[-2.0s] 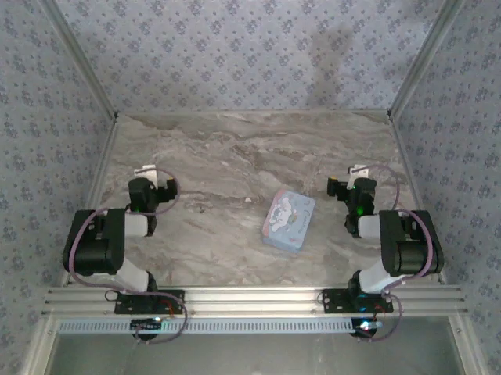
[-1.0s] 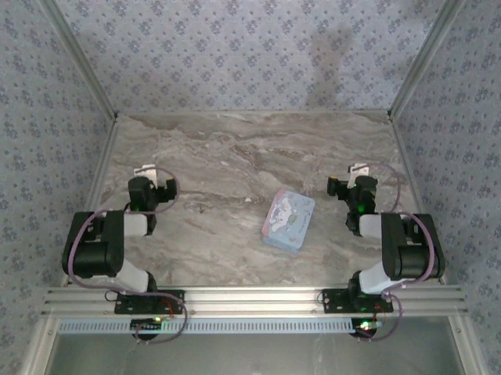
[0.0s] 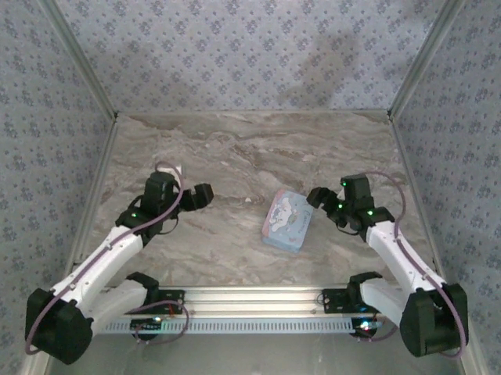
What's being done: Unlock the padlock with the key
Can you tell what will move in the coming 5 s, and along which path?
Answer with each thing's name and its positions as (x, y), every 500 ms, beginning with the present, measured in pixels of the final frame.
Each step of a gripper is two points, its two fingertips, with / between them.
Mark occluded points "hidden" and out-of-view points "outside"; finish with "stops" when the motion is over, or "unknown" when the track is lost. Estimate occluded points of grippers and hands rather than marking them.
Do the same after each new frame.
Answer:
light blue cartoon tin box: (288, 220) (286, 218) (283, 216) (283, 216) (277, 216) (266, 216) (266, 216) (263, 213) (258, 209) (265, 197) (265, 197)
small blue padlock: hidden hidden (261, 219) (261, 219) (256, 222) (247, 228) (247, 228) (250, 228) (255, 229) (264, 216) (264, 216)
robot's left gripper: (187, 193)/(209, 188) (198, 214)/(218, 209) (200, 210)/(222, 204) (206, 206)/(228, 201) (205, 206)/(227, 200) (220, 186)/(241, 182) (244, 184)/(262, 181) (240, 197)/(257, 195) (233, 205)/(249, 199) (239, 195)/(257, 189) (228, 191)/(247, 185)
robot's right gripper: (310, 198)/(327, 211) (286, 185)/(304, 196) (249, 179)/(269, 186) (293, 183)/(315, 194) (263, 182)/(284, 189) (271, 193)/(293, 199) (281, 222)/(300, 232) (271, 210)/(288, 222) (270, 190)/(284, 199) (274, 175)/(288, 184) (278, 176)/(295, 185)

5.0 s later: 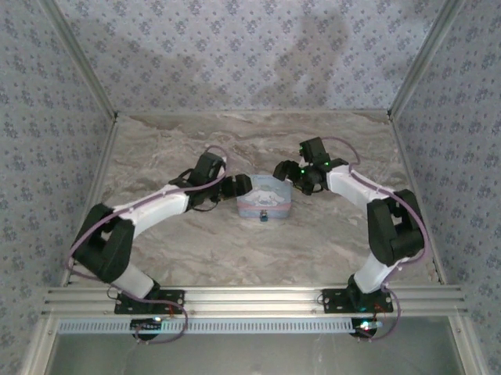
small silver keys on a ring: (201, 208) hidden (201, 208) (201, 208) (201, 208) hidden hidden hidden (246, 168) (262, 165) (268, 167)
robot's left gripper: (231, 192)/(249, 186) (204, 204)/(220, 196) (198, 211)/(210, 203) (194, 213)/(205, 203) (196, 216)/(204, 208) (198, 214)/(199, 213) (200, 210)/(201, 209) (212, 182)/(212, 181) (241, 167)/(241, 166) (256, 162)/(257, 162) (262, 162)/(263, 162)
robot's right gripper: (277, 176)/(294, 186) (278, 178)/(298, 183) (288, 196)/(309, 198) (291, 198)/(312, 201) (293, 198)/(314, 202) (294, 198)/(315, 201) (296, 198)/(316, 202) (286, 189)/(304, 192) (272, 185)/(283, 184) (268, 167)/(275, 170) (280, 166)/(284, 169)

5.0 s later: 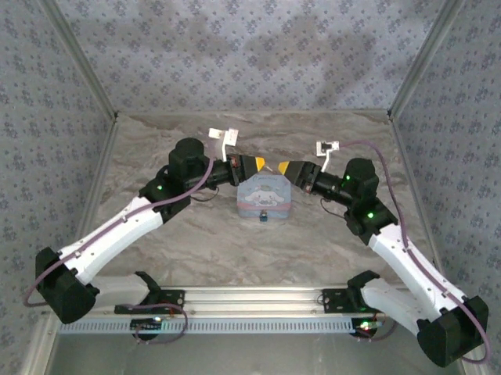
robot's left gripper: (262, 162)/(263, 162) (266, 163)/(266, 163) (267, 163)/(268, 163) (268, 161)/(268, 161) (267, 159)/(268, 159) (267, 160)/(268, 161) (262, 159)/(269, 163) (257, 170)/(265, 176) (268, 169)/(270, 176) (267, 169)/(269, 177) (271, 166)/(271, 173)
robot's right gripper: (280, 166)/(284, 169) (273, 165)/(274, 167) (271, 163)/(271, 165) (271, 161)/(270, 162) (271, 160)/(271, 160) (268, 165)/(268, 165) (273, 165)/(273, 165) (278, 157)/(278, 157) (270, 156)/(270, 156) (271, 154)/(271, 154) (271, 152)/(271, 152)

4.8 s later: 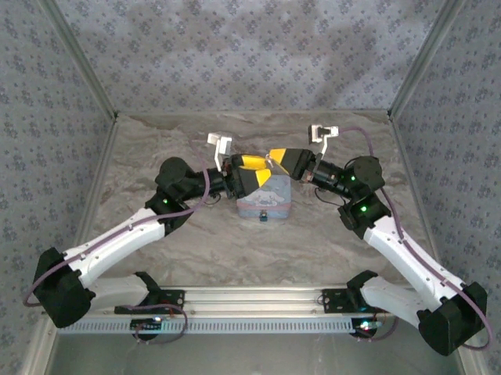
small silver keys on a ring: (269, 161) (270, 160) (272, 163) (269, 173) (266, 181) (265, 186) (266, 192) (266, 193) hidden hidden hidden
robot's left gripper: (268, 163)/(270, 172) (271, 168)/(271, 172) (272, 171)/(272, 171) (267, 173)/(268, 173) (260, 186)/(261, 186) (262, 189)/(262, 189) (261, 190)/(261, 190) (262, 193)/(262, 194) (264, 195)/(264, 195) (264, 193)/(264, 193) (247, 176)/(261, 190)
robot's right gripper: (271, 153)/(271, 153) (273, 150)/(273, 150) (275, 151)/(275, 151) (299, 159)/(303, 162) (290, 171)/(296, 175) (267, 178)/(272, 183) (263, 178)/(268, 184) (263, 184)/(268, 191) (265, 187)/(268, 191) (266, 187)/(267, 187) (282, 175)/(282, 176)

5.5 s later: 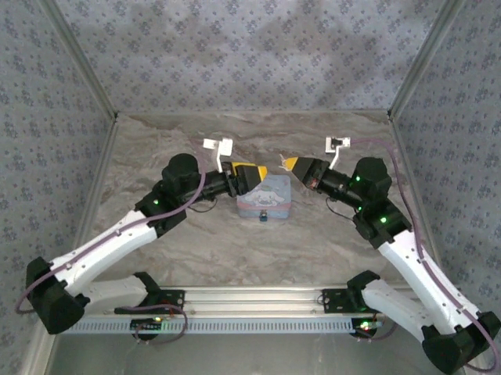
small silver keys on a ring: (283, 162) (280, 160) (280, 159) (281, 163) (282, 167) (284, 176) (285, 179) (284, 176) stops
robot's left gripper: (255, 167)/(265, 169) (268, 162)/(272, 163) (276, 166)/(278, 166) (279, 161)/(279, 161) (280, 161)/(280, 161) (277, 169)/(277, 169) (282, 173)/(282, 173) (280, 169)/(281, 169) stops
robot's right gripper: (287, 162)/(287, 162) (285, 161)/(285, 161) (285, 160)/(285, 160) (285, 159)/(285, 159) (294, 164)/(298, 165) (295, 167)/(301, 168) (284, 171)/(288, 170) (284, 173)/(286, 172) (284, 175)/(286, 173) stops

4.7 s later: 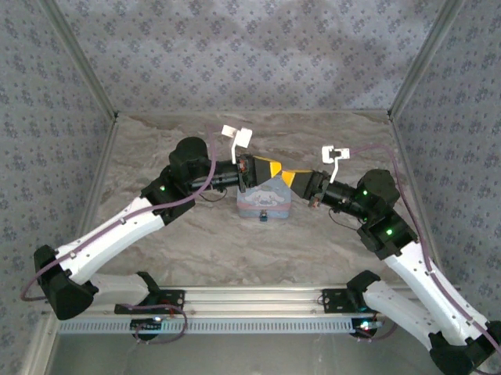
light blue cartoon tin box: (265, 197) (265, 197) (265, 197) (265, 197) (265, 194) (265, 190) (265, 186) (269, 183) (272, 182) (274, 183) (276, 184)
small blue padlock: (264, 216) (264, 216) (264, 216) hidden hidden hidden (258, 205) (264, 203) (270, 202) stops
robot's left gripper: (280, 166)/(280, 166) (281, 167)/(282, 167) (269, 167)/(279, 171) (245, 208)/(267, 210) (245, 212)/(268, 214) (245, 197)/(267, 198) (247, 204)/(267, 210) (256, 203)/(275, 212) (269, 205)/(282, 214) (272, 205)/(281, 210) (275, 210)/(284, 215)
robot's right gripper: (283, 175)/(283, 175) (286, 177)/(286, 176) (288, 175)/(288, 175) (300, 159)/(300, 160) (301, 161)/(301, 161) (298, 160)/(299, 160) (293, 161)/(294, 161) stops

